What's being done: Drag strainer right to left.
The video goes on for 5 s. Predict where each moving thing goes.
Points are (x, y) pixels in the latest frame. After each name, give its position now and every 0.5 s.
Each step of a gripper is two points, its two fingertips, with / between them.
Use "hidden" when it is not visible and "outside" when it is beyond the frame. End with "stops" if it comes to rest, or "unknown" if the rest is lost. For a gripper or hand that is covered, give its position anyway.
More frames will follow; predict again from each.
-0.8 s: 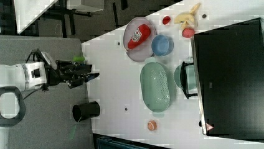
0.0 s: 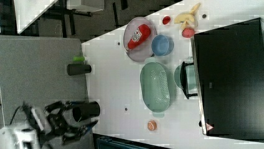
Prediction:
green oval strainer: (156, 87) (156, 87) (156, 87) (154, 87) (152, 87) (149, 88) (141, 90) (132, 92) (123, 92) (115, 92) (110, 93)
black robot gripper: (87, 102)/(98, 121) (117, 93)/(124, 112) (147, 85)/(151, 102) (156, 81)/(159, 98) (152, 81)/(154, 98) (146, 82)/(148, 98) (138, 84)/(139, 99) (129, 86)/(130, 100) (121, 86)/(122, 99) (113, 86)/(114, 99) (107, 86)/(109, 100)

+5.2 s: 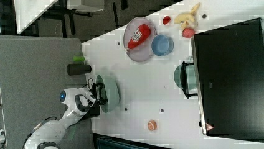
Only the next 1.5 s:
black robot gripper: (105, 86)/(108, 101) (112, 88)/(112, 101) (99, 80)/(106, 96) (86, 72)/(101, 91)

